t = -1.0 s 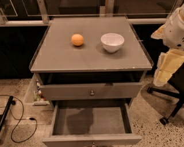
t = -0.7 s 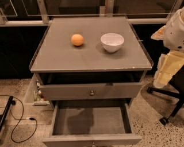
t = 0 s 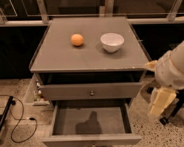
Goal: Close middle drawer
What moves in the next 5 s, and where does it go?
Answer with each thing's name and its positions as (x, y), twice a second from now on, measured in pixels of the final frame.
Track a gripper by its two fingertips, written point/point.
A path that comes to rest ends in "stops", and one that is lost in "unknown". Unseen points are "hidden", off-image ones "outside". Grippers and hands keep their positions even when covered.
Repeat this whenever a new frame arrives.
robot gripper: (144, 66)/(152, 117) (141, 86)/(148, 135) (137, 104)/(145, 146) (136, 105)/(145, 146) (131, 117)/(137, 146) (125, 132)/(127, 142) (123, 137)/(123, 141) (123, 138)/(123, 140) (123, 140)/(123, 142) (122, 140)/(122, 143) (119, 141)/(120, 144)

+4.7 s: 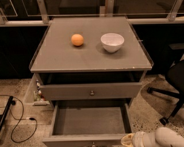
gray wooden drawer with metal knob: (92, 125) (92, 124) (92, 124) (92, 124) (92, 121) (92, 116) (91, 110) (91, 105) (91, 103) stops
robot gripper: (121, 140)/(121, 143) (118, 142)/(119, 144) (118, 142)/(118, 145) (118, 142)/(118, 145) (118, 137)/(118, 146) (117, 128)/(115, 143) (114, 119)/(113, 130) (115, 111)/(114, 116) (115, 108)/(115, 110) (116, 110)/(116, 112) (117, 113)/(117, 115)

